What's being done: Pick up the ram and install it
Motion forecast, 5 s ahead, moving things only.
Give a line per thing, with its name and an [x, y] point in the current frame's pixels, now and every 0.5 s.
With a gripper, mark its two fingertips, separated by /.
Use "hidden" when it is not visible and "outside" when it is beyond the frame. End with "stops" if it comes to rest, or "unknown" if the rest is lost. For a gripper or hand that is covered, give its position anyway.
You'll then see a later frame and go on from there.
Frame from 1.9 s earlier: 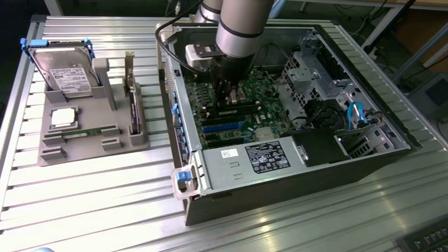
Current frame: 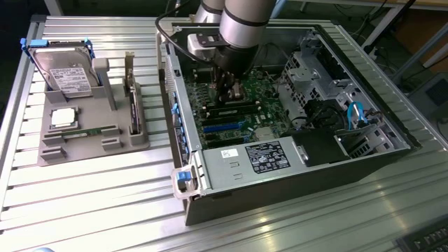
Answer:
robot gripper: [220, 102]/[223, 102] [222, 100]/[226, 100] [225, 97]/[228, 97] [227, 94]/[231, 95] [230, 92]/[234, 93] [235, 92]/[239, 93] [241, 92]/[244, 92] stops

